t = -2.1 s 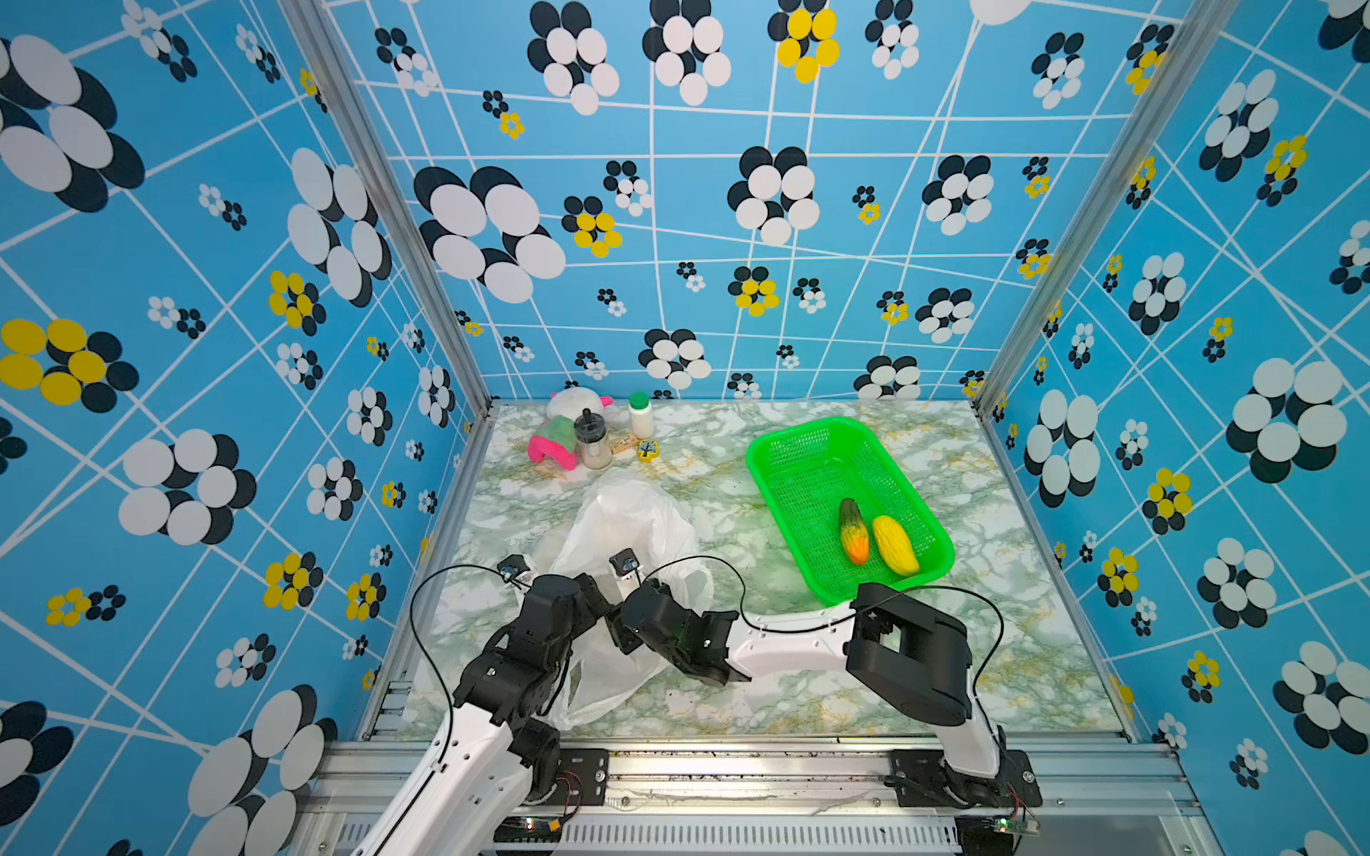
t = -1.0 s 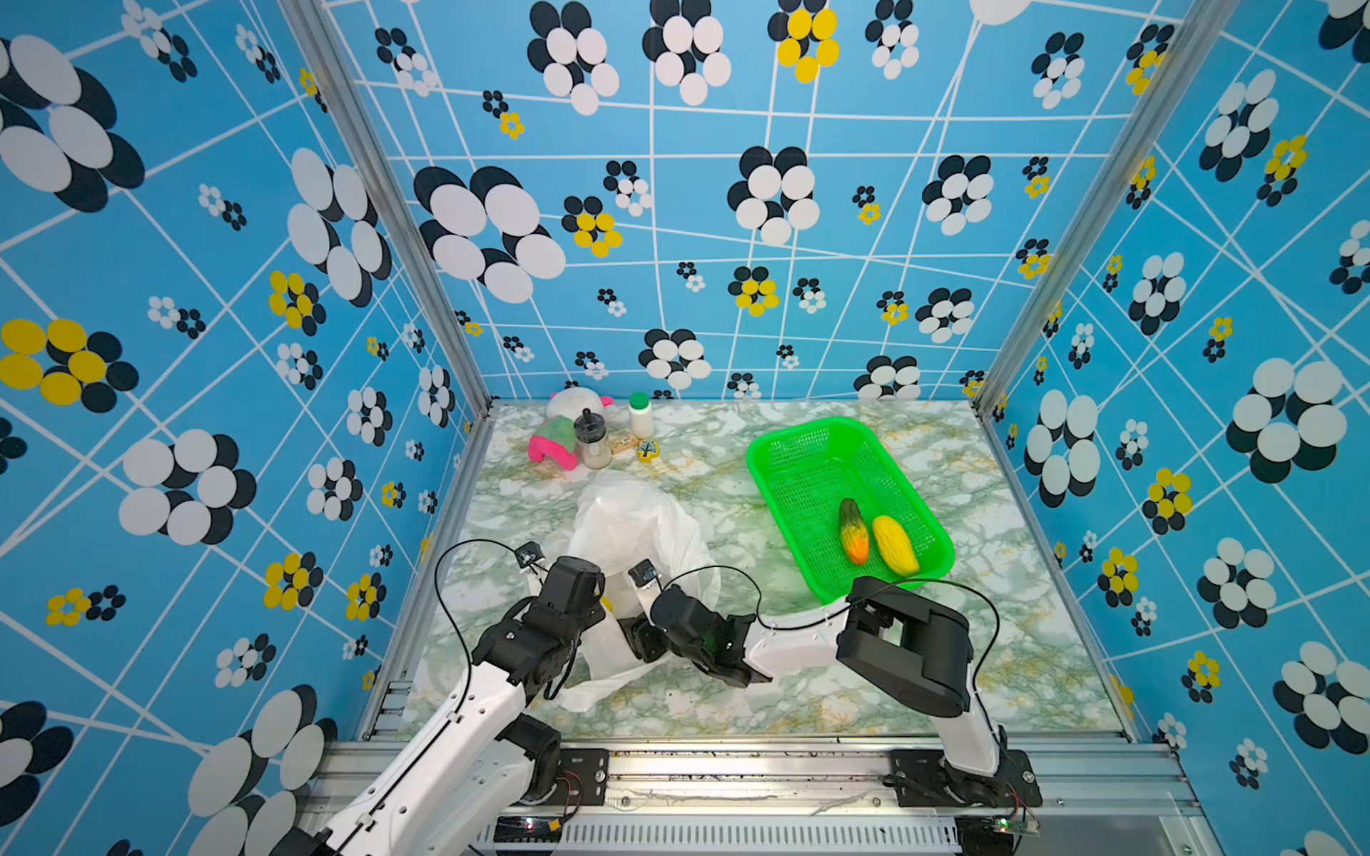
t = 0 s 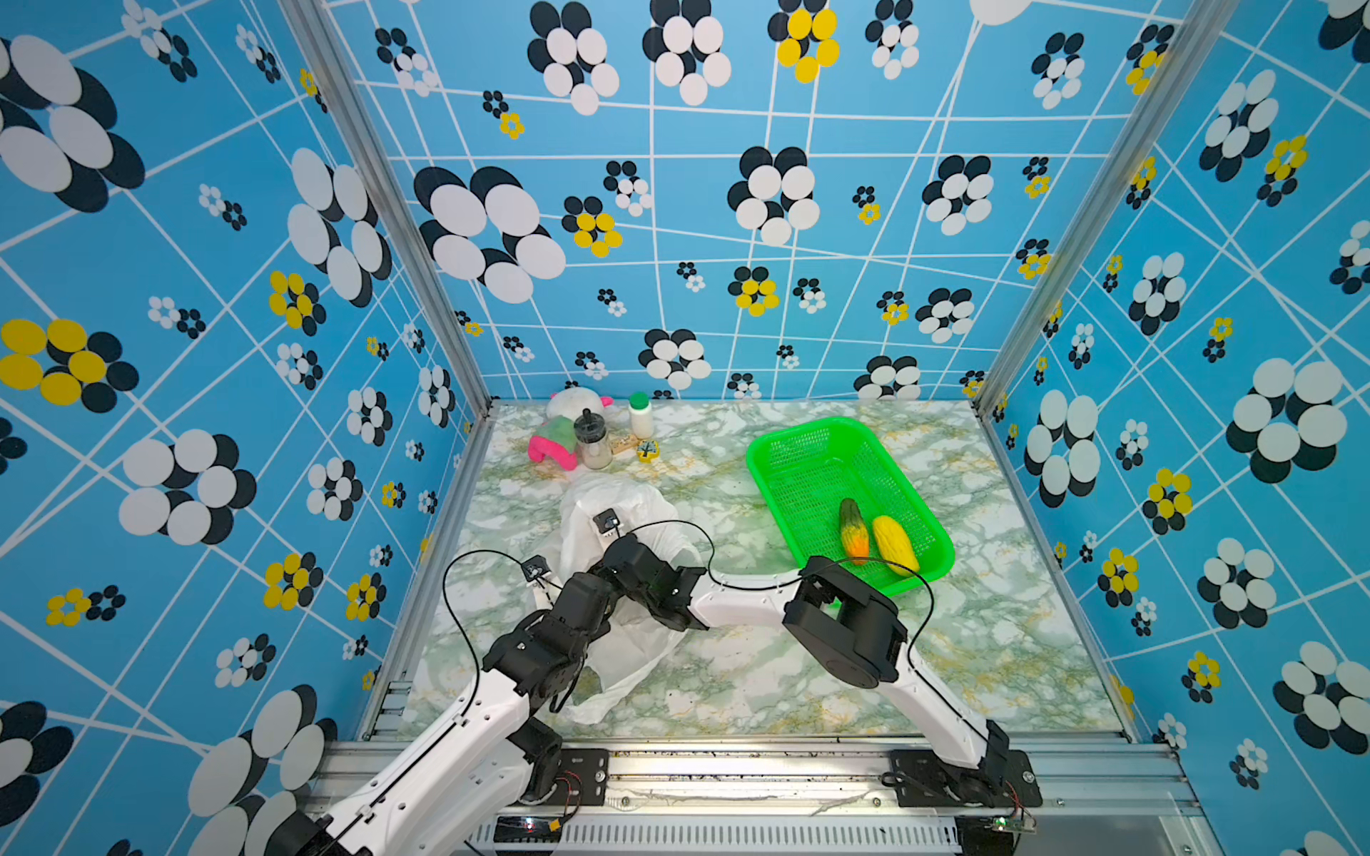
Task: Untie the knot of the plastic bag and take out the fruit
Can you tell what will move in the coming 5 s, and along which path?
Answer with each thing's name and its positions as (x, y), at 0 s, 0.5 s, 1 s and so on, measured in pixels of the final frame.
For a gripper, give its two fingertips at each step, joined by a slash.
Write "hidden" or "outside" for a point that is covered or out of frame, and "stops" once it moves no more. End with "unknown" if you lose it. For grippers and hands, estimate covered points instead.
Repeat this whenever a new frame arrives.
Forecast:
white plastic bag: (621, 584) (614, 580) (606, 577) (608, 574) (619, 571) (632, 567) (648, 565) stops
orange-yellow mango: hidden hidden hidden (602, 563) (627, 565) (693, 549) (808, 497) (838, 494) (820, 509) stops
robot's left gripper: (576, 604)/(576, 604) (570, 595)/(570, 595) (573, 591)/(573, 591) (572, 591)/(572, 591) (582, 594)/(582, 594) (622, 573)/(622, 573) (627, 578)/(627, 578) (629, 584)/(629, 584) (636, 582)/(636, 582) stops
robot's right gripper: (581, 566)/(616, 545) (570, 559)/(608, 534) (572, 565)/(590, 552) (600, 574)/(611, 565) (629, 579)/(641, 571) (680, 608)/(691, 598) (800, 529)/(815, 528) (827, 528)/(841, 532) (812, 528)/(838, 535) (782, 522)/(806, 520) (658, 593)/(667, 587)

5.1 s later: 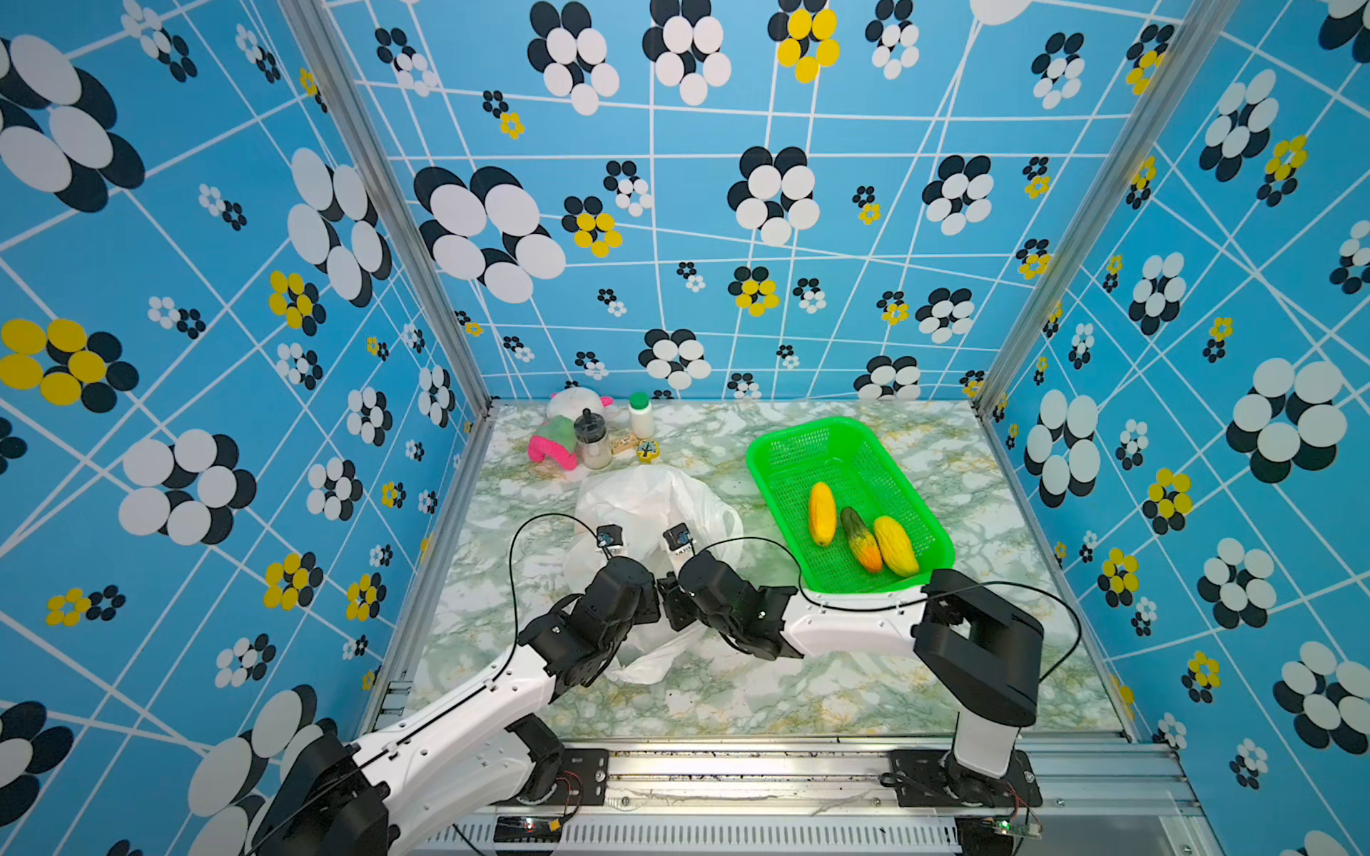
white plastic bag: (653, 563) (649, 561) (650, 554) (646, 549) (642, 546) (642, 548) (641, 548) (651, 549) (681, 560) (691, 578) (678, 579)
red round fruit: hidden hidden hidden hidden hidden (659, 521) (676, 526) (738, 524) (854, 484) stops
robot's right gripper: (657, 583)/(667, 577) (664, 541)/(688, 534) (639, 526)/(683, 515) (638, 506)/(682, 498) (650, 517)/(674, 511) (656, 521)/(676, 514) (667, 551)/(683, 543) (729, 537)/(745, 530) (851, 517)/(868, 523) (848, 526)/(867, 533) (724, 547)/(751, 535)

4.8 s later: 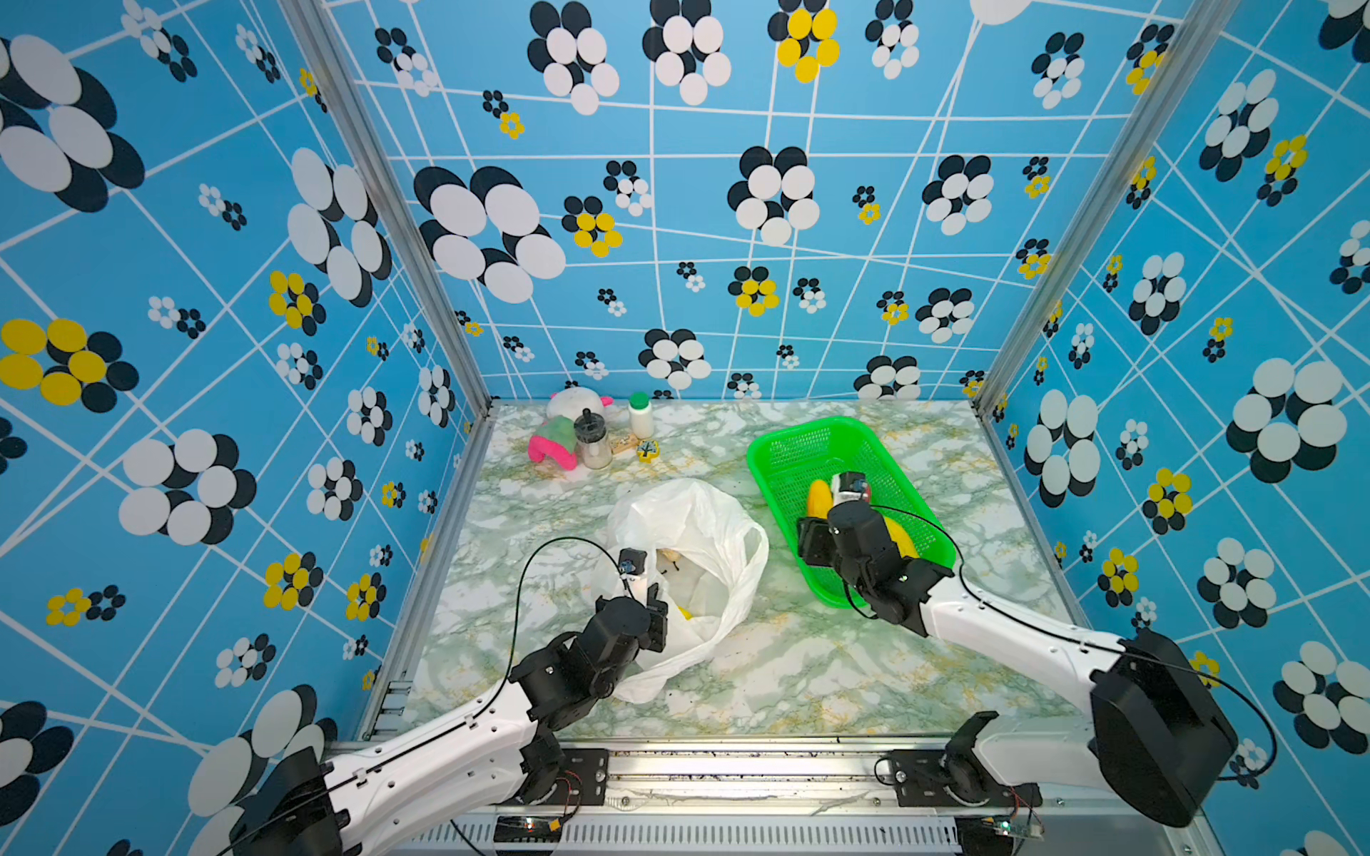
white plastic bag: (683, 578) (670, 580) (667, 576) (661, 571) (655, 565) (649, 559) (642, 548) (636, 542) (629, 561) (619, 581) (612, 592)
slender yellow fruit: (681, 608) (672, 606) (668, 602) (666, 597) (659, 588) (655, 582) hidden hidden (624, 579) (610, 582) hidden
beige pear: (668, 561) (657, 563) (655, 563) hidden (638, 537) hidden hidden (626, 514) (621, 529) hidden hidden
robot's left gripper: (656, 583)/(656, 583) (643, 583)/(643, 583) (642, 582)/(642, 582) (641, 582)/(641, 582) (628, 563)/(628, 563) (629, 566)/(629, 566) (621, 557)/(621, 557) (602, 539)/(602, 539) (574, 578)/(574, 578) (552, 620)/(552, 620) (551, 616)/(551, 616)
robot's right gripper: (798, 522)/(827, 524) (671, 591)/(684, 579) (664, 557)/(684, 548) (646, 549)/(687, 533) (646, 531)/(667, 525) (630, 524)/(658, 516) (624, 515)/(659, 508) (629, 528)/(644, 525) (624, 596)/(640, 589) (596, 580)/(623, 565) (590, 609)/(615, 585)

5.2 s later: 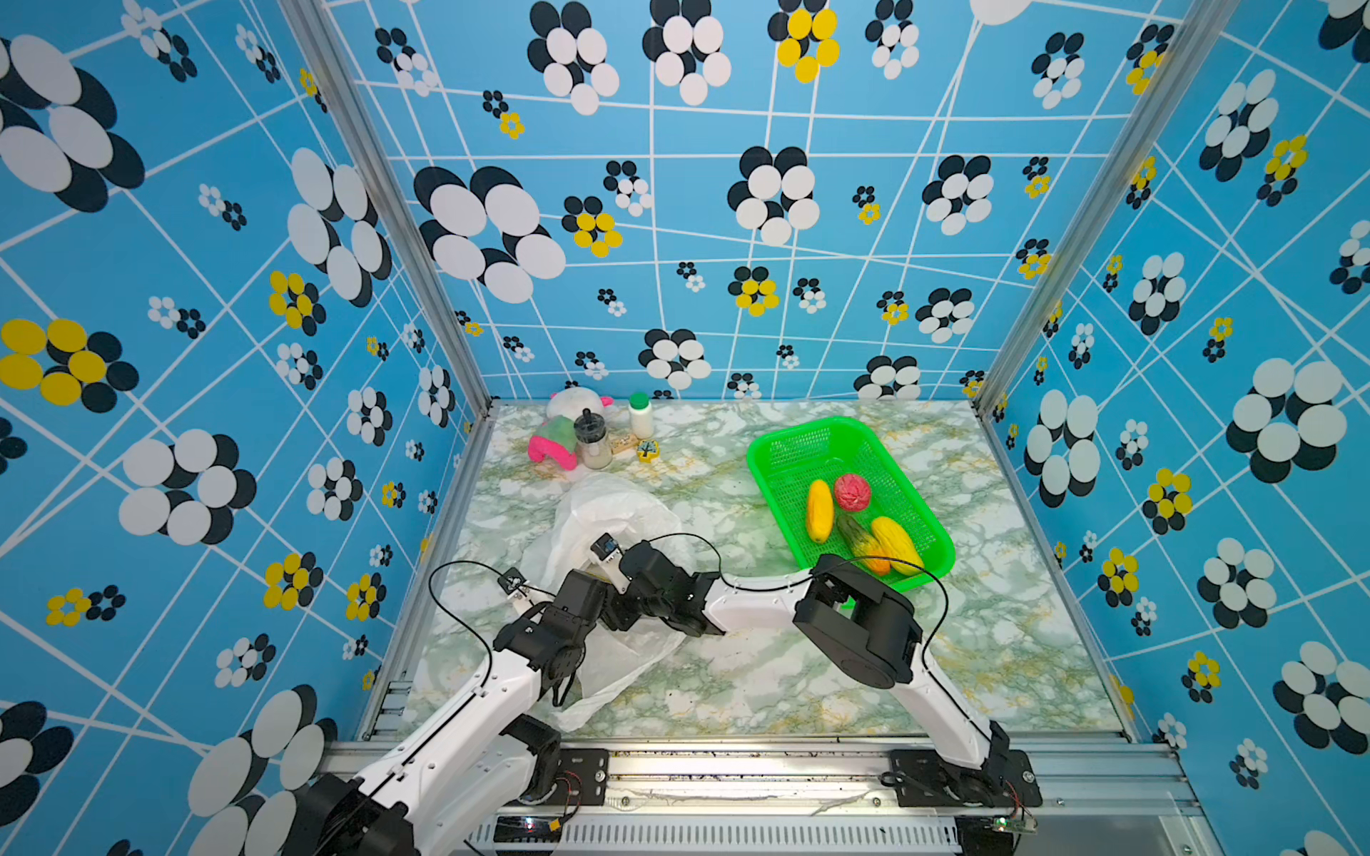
slender yellow fruit: hidden hidden (612, 559) (785, 490) (798, 485) (792, 489) (788, 493) stops
robot's left gripper: (552, 616)/(552, 616) (553, 611)/(553, 611) (555, 607)/(555, 607) (556, 597)/(556, 597) (558, 592)/(558, 592) (559, 591)/(559, 591) (563, 586)/(563, 586) stops
robot's right gripper: (587, 605)/(608, 585) (590, 603)/(601, 591) (618, 584)/(627, 573) (783, 509)/(797, 508) (795, 498)/(809, 500) (705, 524)/(720, 515) (594, 573)/(601, 565) (566, 551)/(587, 535) (556, 546)/(588, 525) (593, 555)/(597, 552) (608, 548)/(616, 542)

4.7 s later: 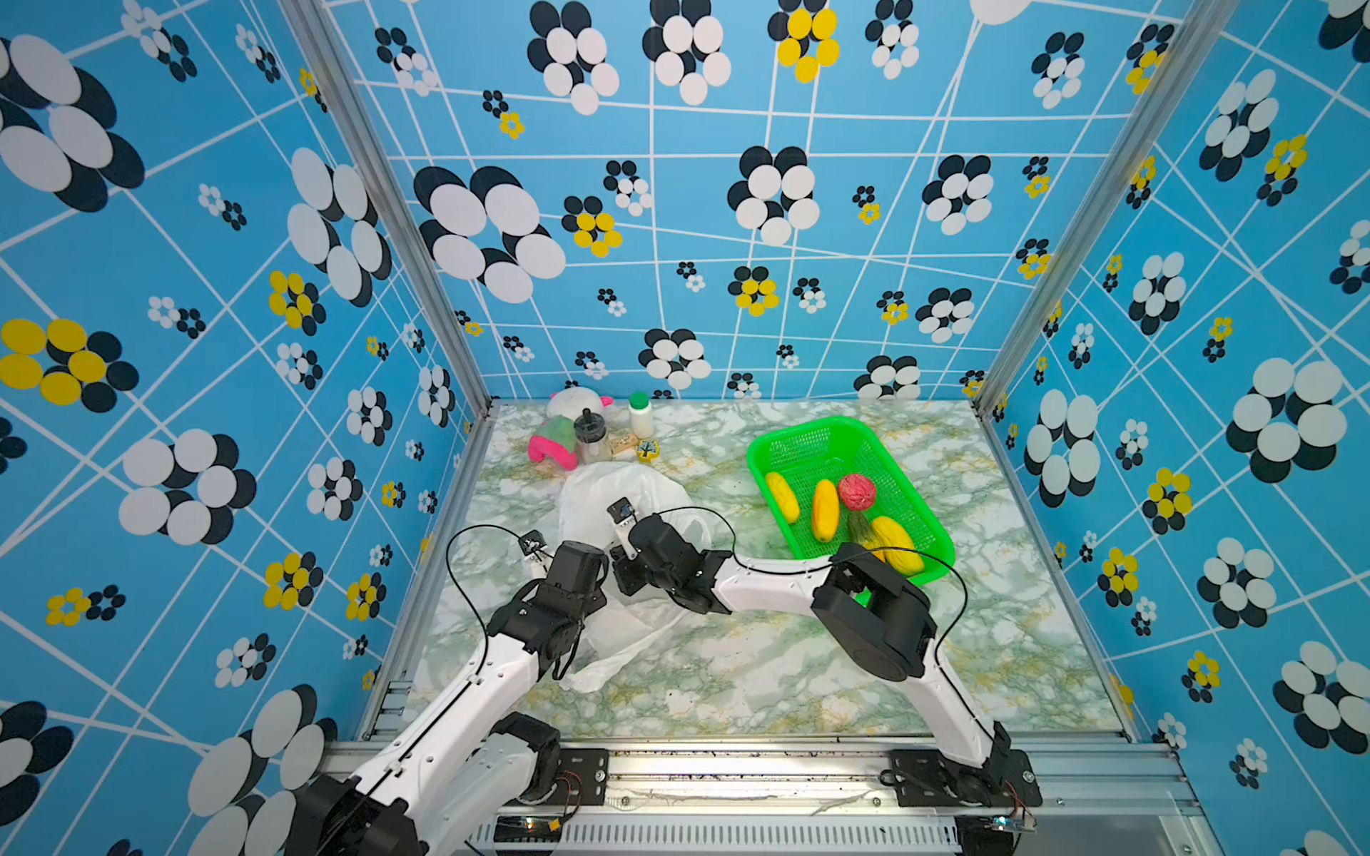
white plastic bag: (621, 569) (619, 567) (610, 560) (604, 554) (614, 560) (626, 567) (651, 561) (685, 561) (709, 573) stops
beige pear: hidden hidden hidden hidden hidden (653, 535) (744, 503) (830, 490) (822, 520) hidden (816, 550)
cream oval fruit: hidden hidden hidden hidden hidden hidden hidden (670, 538) (695, 553) (704, 554) hidden
robot's left gripper: (571, 583)/(571, 583) (570, 580)/(570, 580) (568, 563)/(568, 563) (577, 559)/(577, 559) (573, 565)/(573, 565) (572, 577)/(572, 577) (601, 561)/(601, 561) (655, 536)/(655, 536) (694, 549)/(694, 549) (682, 545)/(682, 545) (668, 544)/(668, 544)
robot's right gripper: (611, 553)/(611, 553) (589, 548)/(602, 539) (547, 533)/(580, 512) (547, 534)/(572, 521) (577, 543)/(596, 532) (614, 533)/(635, 520) (709, 495)/(732, 485) (828, 500)/(853, 506) (809, 486)/(861, 497) (725, 540)/(740, 534) (684, 553)/(697, 550)

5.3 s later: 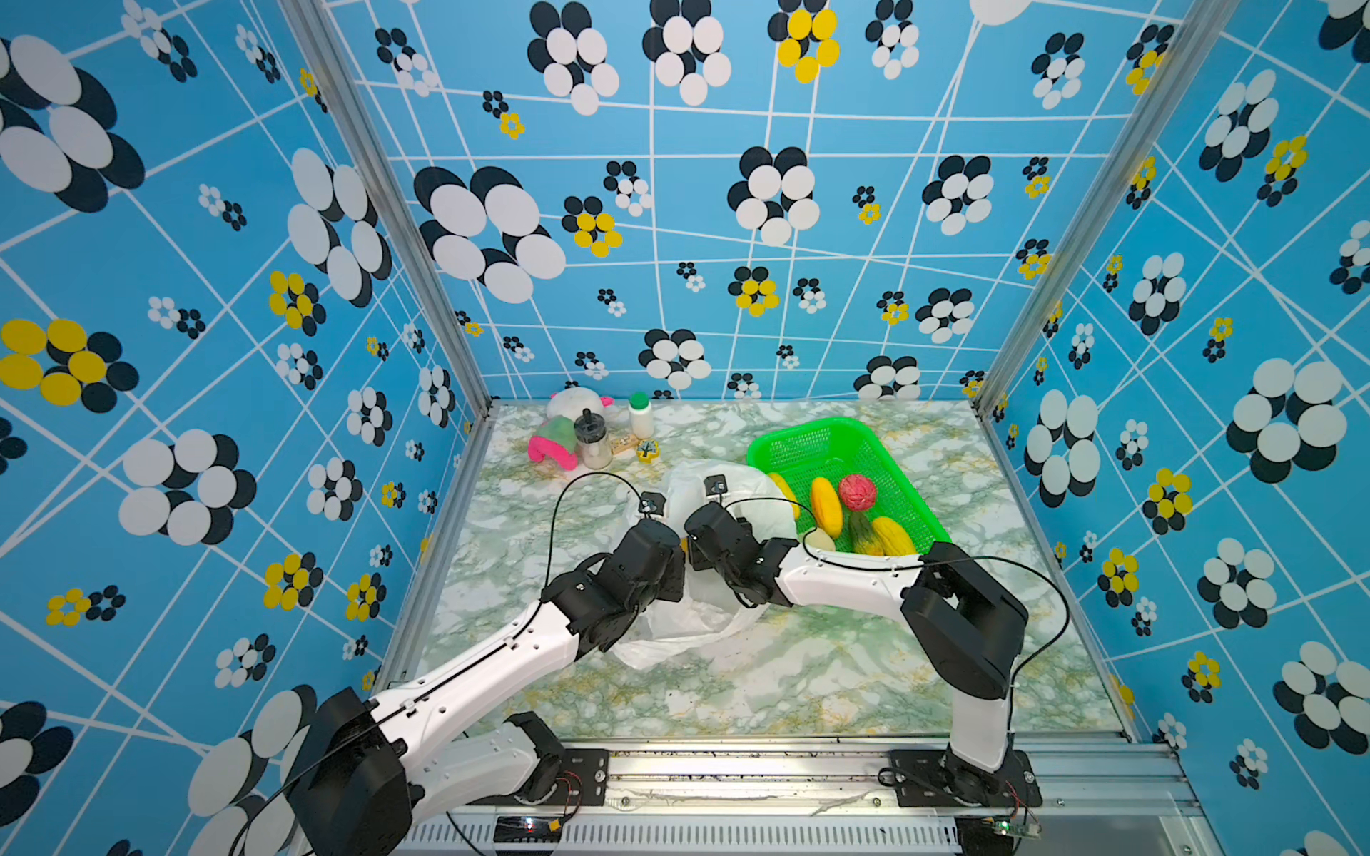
cream oval fruit: hidden hidden hidden hidden (748, 491) (852, 458) hidden (803, 475) stops
small orange fruit: (687, 546) (683, 544) hidden hidden hidden (704, 522) (704, 525) (703, 526) (700, 526) hidden hidden
robot's right gripper: (692, 530)/(721, 525) (709, 514)/(745, 512) (711, 513)/(747, 511) (715, 517)/(740, 516) (726, 510)/(749, 508) (839, 457)/(864, 466) (801, 446)/(823, 453) (785, 473)/(817, 476) (693, 552)/(712, 544) (667, 517)/(704, 507) (668, 512)/(694, 506)

